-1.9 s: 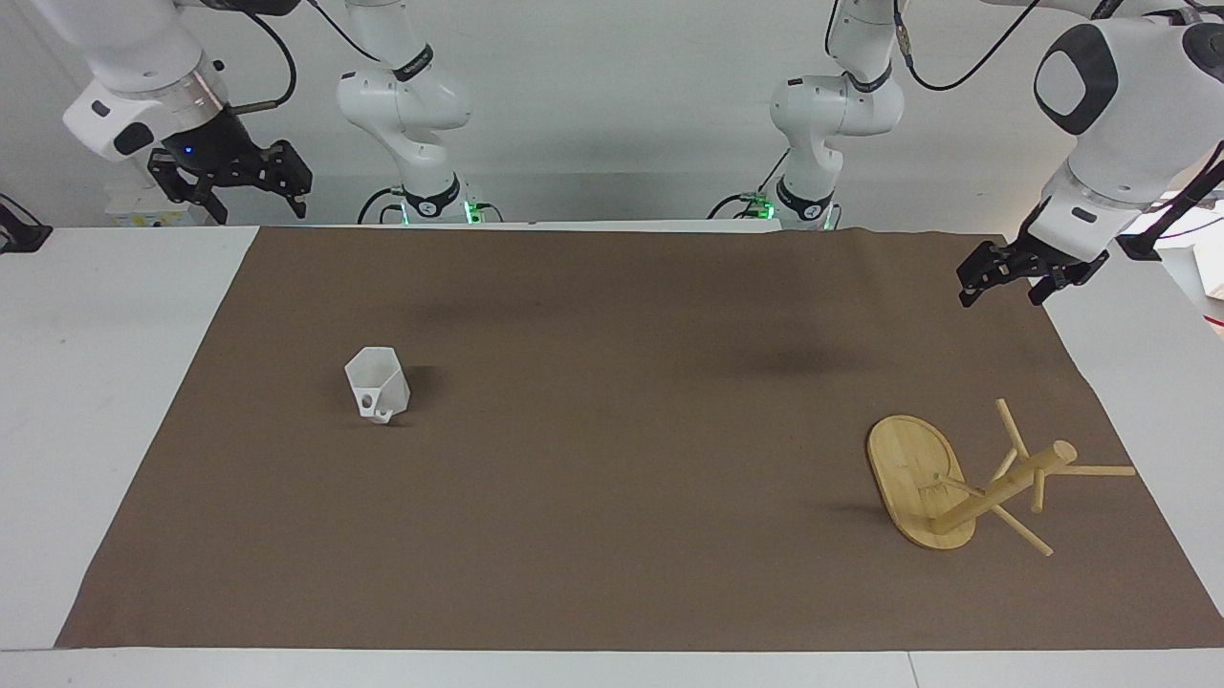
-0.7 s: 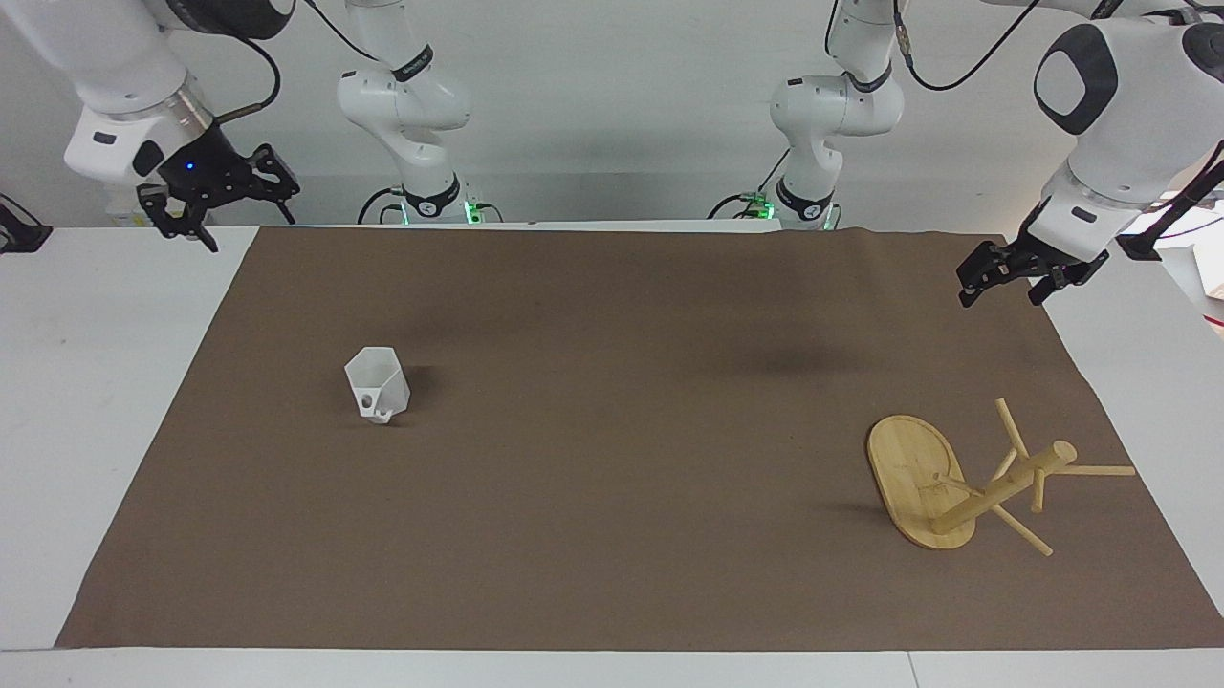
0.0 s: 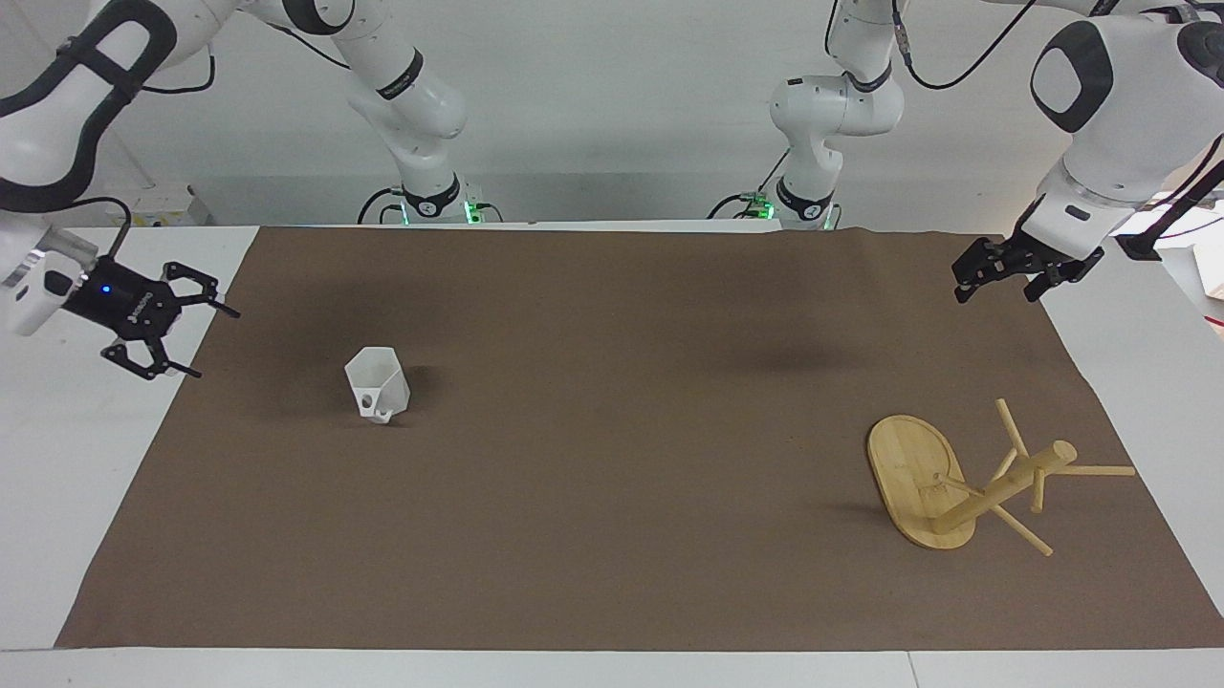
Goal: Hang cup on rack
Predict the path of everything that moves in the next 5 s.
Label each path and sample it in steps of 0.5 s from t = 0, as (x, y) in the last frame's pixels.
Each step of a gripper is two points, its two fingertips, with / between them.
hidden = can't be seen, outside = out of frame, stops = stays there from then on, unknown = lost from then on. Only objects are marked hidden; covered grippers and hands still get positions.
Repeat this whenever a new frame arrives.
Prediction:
white faceted cup: (379, 384) (379, 384) (379, 384) (379, 384) (379, 384) (383, 381) (434, 387) (533, 382) (612, 354) (634, 349) (637, 352)
robot's left gripper: (964, 297)/(1029, 295) (970, 298)/(1034, 294) (972, 299)/(1036, 295) (971, 300)/(1036, 296) (969, 300)/(1034, 297) (969, 300)/(1034, 297) (942, 301)/(1009, 298) (778, 332)/(842, 330) (690, 374)/(747, 375) (660, 362)/(719, 364) (642, 343)/(697, 344)
robot's right gripper: (201, 374)/(237, 319) (299, 403)/(315, 354) (352, 403)/(364, 359) (374, 411)/(384, 366) (380, 411)/(390, 366) (399, 407)/(406, 365) (445, 408)/(448, 370) (560, 414)/(564, 372) (622, 380)/(630, 336) (642, 379)/(651, 336) (639, 382)/(647, 339)

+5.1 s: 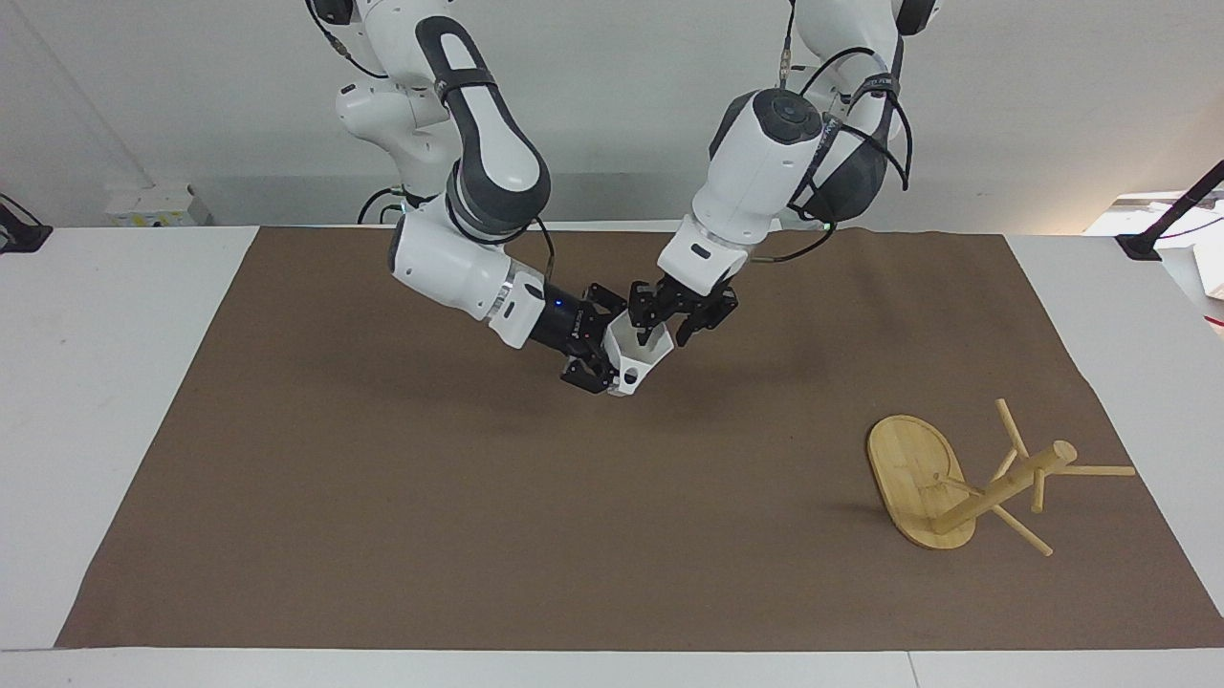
white faceted cup: (637, 354) (635, 354) (641, 365) (675, 409) (784, 459) (859, 494) (882, 502) (895, 485) (929, 481) (941, 499) (941, 499)
robot's left gripper: (641, 342)/(681, 343) (653, 350)/(658, 350) (663, 362)/(666, 362) (692, 396)/(694, 396) (810, 447)/(812, 447) (864, 482)/(865, 481) (890, 486)/(890, 485) (899, 469)/(900, 469) (929, 459)/(929, 459) (932, 452)/(935, 432) (916, 386)/(951, 357)
robot's right gripper: (638, 382)/(647, 339) (636, 384)/(646, 341) (621, 389)/(633, 334) (502, 392)/(511, 335) (326, 368)/(358, 312) (229, 275)/(298, 246) (205, 222)/(281, 213) (216, 224)/(291, 215) stops

